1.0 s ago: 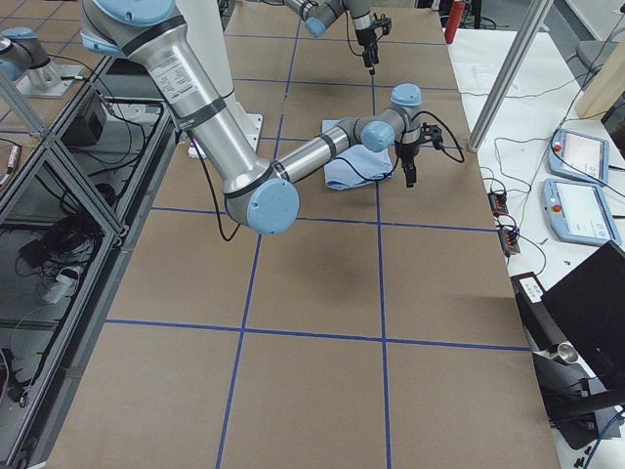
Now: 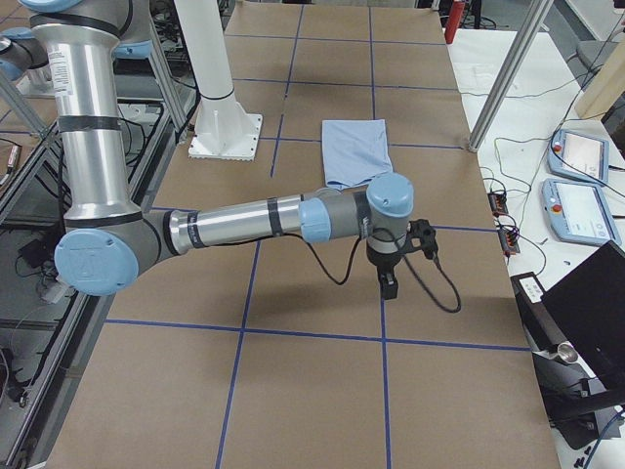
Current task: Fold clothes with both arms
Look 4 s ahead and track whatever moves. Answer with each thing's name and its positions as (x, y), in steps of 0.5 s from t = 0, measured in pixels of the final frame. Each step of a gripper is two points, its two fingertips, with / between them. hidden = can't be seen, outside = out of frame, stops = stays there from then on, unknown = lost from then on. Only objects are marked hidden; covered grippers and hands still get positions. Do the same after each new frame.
robot's right gripper: (374, 266)/(382, 298) (329, 306)/(330, 340) (321, 307)/(322, 342) stops

